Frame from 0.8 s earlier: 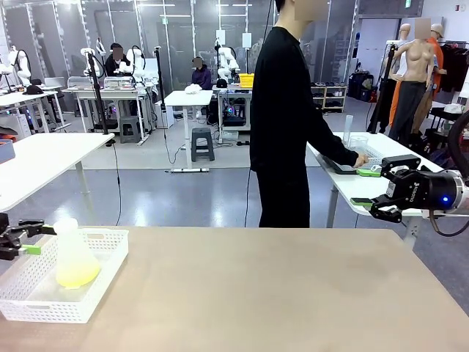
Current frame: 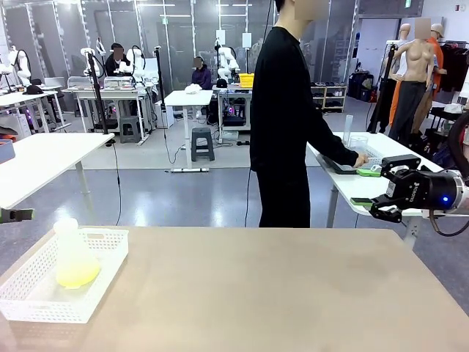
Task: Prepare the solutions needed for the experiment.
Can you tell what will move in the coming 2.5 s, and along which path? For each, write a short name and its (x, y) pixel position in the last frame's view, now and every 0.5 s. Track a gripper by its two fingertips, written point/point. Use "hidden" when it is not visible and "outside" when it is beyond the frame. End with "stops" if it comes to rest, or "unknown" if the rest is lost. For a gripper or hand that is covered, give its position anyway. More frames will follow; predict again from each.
robot's left gripper: outside/(30, 214) outside/(27, 213) (1, 195)/(37, 216) (1, 186)/(29, 216) (19, 183)/(39, 219) (19, 183)/(38, 219)

